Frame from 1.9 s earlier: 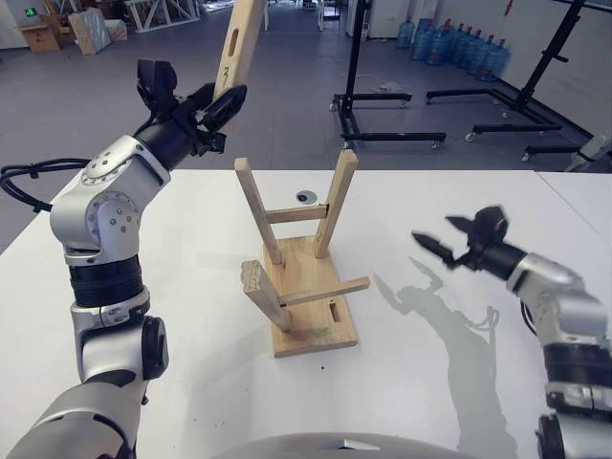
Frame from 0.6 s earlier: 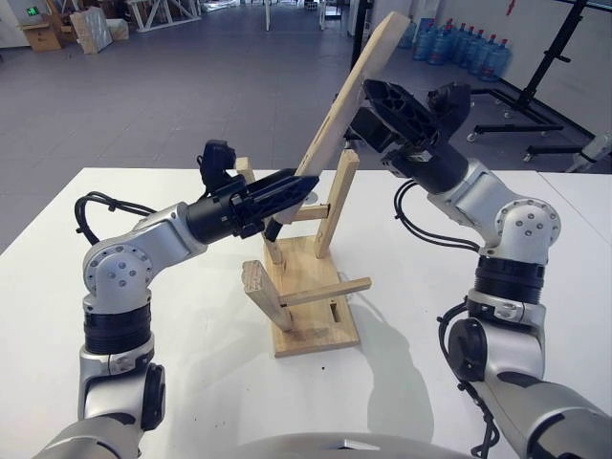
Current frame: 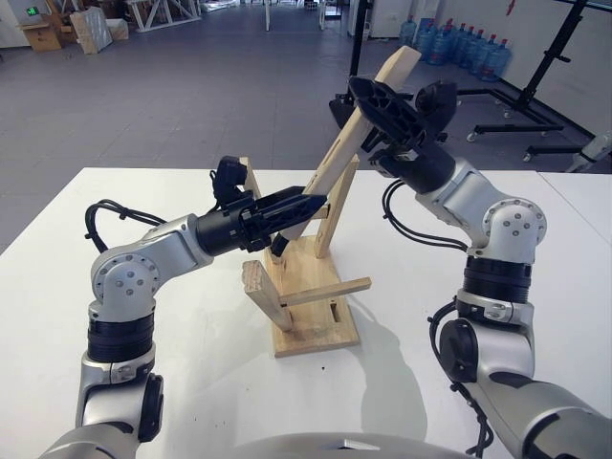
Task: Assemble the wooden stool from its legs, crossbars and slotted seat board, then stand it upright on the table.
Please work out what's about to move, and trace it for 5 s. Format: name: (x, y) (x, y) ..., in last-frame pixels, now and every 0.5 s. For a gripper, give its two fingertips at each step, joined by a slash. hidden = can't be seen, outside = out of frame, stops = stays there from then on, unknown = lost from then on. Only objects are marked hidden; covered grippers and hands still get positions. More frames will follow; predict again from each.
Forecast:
wooden stool leg: (346, 148) (347, 150) (350, 158) (404, 187) (403, 245) (379, 269) (361, 270) (360, 270) (360, 270) (358, 272) (350, 273)
wooden stool with slotted seat: (302, 260) (302, 260) (302, 260) (302, 260) (301, 260) (297, 258) (292, 254) (292, 253) (292, 253) (291, 253) (286, 249)
left gripper: (327, 198)/(306, 187) (328, 199)/(307, 188) (332, 206)/(311, 191) (238, 81)/(218, 86) (217, 110)/(202, 113) (234, 135)/(221, 137) (242, 140)/(228, 143) (244, 141)/(231, 143) (245, 141)/(232, 144) (247, 142)/(234, 145) (246, 135)/(232, 138)
right gripper: (350, 78)/(331, 101) (343, 90)/(332, 101) (345, 102)/(338, 109) (392, 154)/(399, 150) (387, 224)/(389, 207) (362, 255)/(362, 234) (343, 260)/(345, 238) (340, 262)/(343, 239) (339, 266)/(341, 241) (336, 272)/(339, 246) (326, 276)/(330, 249)

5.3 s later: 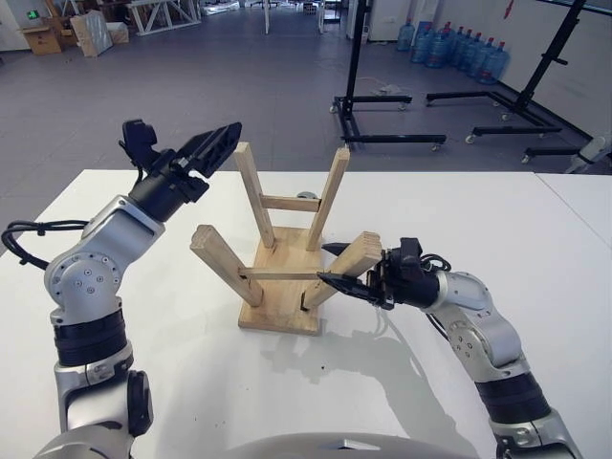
wooden stool leg: (341, 271) (328, 259) (313, 246) (299, 237) (295, 236) (298, 238) (304, 239) (313, 248) (309, 249) (306, 242) (308, 240)
wooden stool with slotted seat: (282, 246) (279, 239) (276, 228) (270, 219) (270, 219) (272, 220) (272, 219) (274, 226) (268, 227) (266, 224) (268, 221)
left gripper: (241, 122)/(227, 126) (240, 95)/(206, 97) (258, 133)/(218, 102) (271, 168)/(236, 118) (273, 186)/(242, 143) (234, 167)/(197, 137) (134, 84)/(76, 69) (194, 183)/(145, 164) (211, 225)/(161, 199) stops
right gripper: (317, 273)/(321, 246) (303, 260)/(310, 234) (288, 245)/(297, 223) (274, 232)/(285, 213) (271, 231)/(283, 213) (275, 234)/(287, 215) (280, 234)/(291, 216) (288, 247)/(296, 226) (284, 250)/(291, 229) (279, 244)/(289, 222) (280, 254)/(294, 226)

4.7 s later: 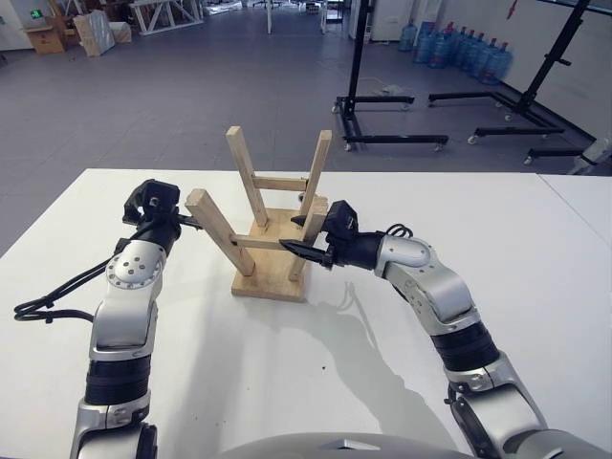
wooden stool leg: (308, 239) (308, 240) (308, 240) (308, 240) (264, 254) (240, 255) (236, 255) (232, 257) stops
wooden stool with slotted seat: (268, 222) (269, 221) (269, 221) (269, 221) (261, 228) (255, 227) (261, 228) (273, 234) (284, 239) (288, 241) (292, 243)
left gripper: (210, 226)/(158, 198) (210, 222)/(160, 196) (215, 179)/(169, 165) (222, 126)/(179, 125) (246, 123)/(203, 123) (195, 49)/(140, 48) (183, 38)/(126, 35) (225, 100)/(178, 94) (258, 159)/(220, 147) (253, 205)/(226, 179) (247, 250)/(231, 210)
right gripper: (278, 241)/(291, 219) (281, 263)/(296, 231) (289, 248)/(308, 217) (299, 224)/(321, 197) (261, 254)/(280, 216) (334, 170)/(363, 138) (375, 127)/(406, 101) (345, 165)/(371, 139) (324, 201)/(344, 175) (342, 230)/(355, 198) (360, 260)/(365, 222)

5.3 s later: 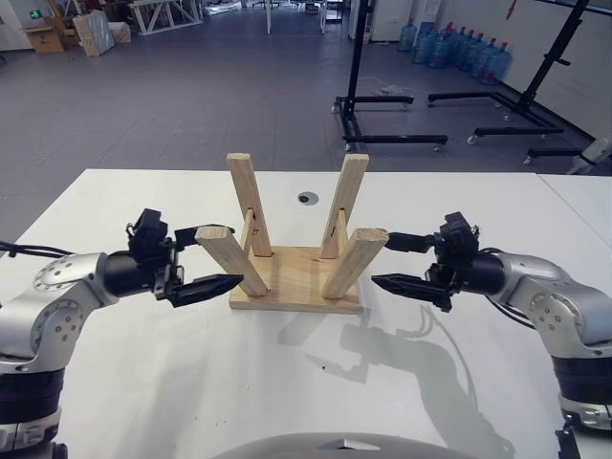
wooden stool leg: (232, 260) (232, 260) (233, 264) (235, 252) (255, 245) (258, 238) (258, 238) (258, 238) (258, 238) (258, 233) (259, 208)
wooden stool with slotted seat: (295, 245) (295, 245) (295, 247) (301, 264) (314, 277) (313, 274) (313, 274) (313, 274) (313, 274) (312, 270) (311, 249)
left gripper: (244, 277)/(234, 229) (255, 275)/(247, 234) (252, 265)/(248, 242) (251, 216)/(241, 210) (267, 198)/(257, 201) (249, 183)/(241, 188) (166, 185)/(154, 180) (181, 347)/(164, 309) (258, 339)/(240, 293) (262, 330)/(251, 302) (260, 289)/(252, 274)
right gripper: (371, 277)/(371, 236) (343, 274)/(346, 232) (337, 267)/(339, 242) (343, 215)/(349, 210) (342, 200)/(347, 205) (358, 192)/(364, 208) (437, 179)/(448, 195) (449, 348)/(456, 308) (366, 353)/(378, 307) (357, 329)/(368, 303) (360, 288)/(367, 277)

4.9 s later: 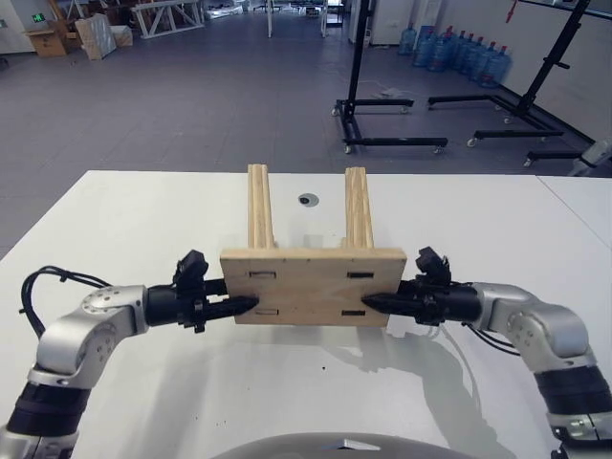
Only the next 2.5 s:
wooden stool leg: (259, 210) (259, 198) (260, 186) (260, 177) stops
wooden stool with slotted seat: (312, 253) (307, 231) (303, 209) (299, 191) stops
left gripper: (259, 300)/(251, 283) (262, 244)/(254, 239) (264, 188)/(256, 194) (255, 146)/(245, 163) (199, 157)/(185, 184) (165, 164)/(148, 197)
right gripper: (361, 299)/(368, 286) (356, 244)/(362, 241) (351, 189)/(357, 196) (353, 147)/(360, 164) (386, 158)/(402, 179) (405, 164)/(427, 188)

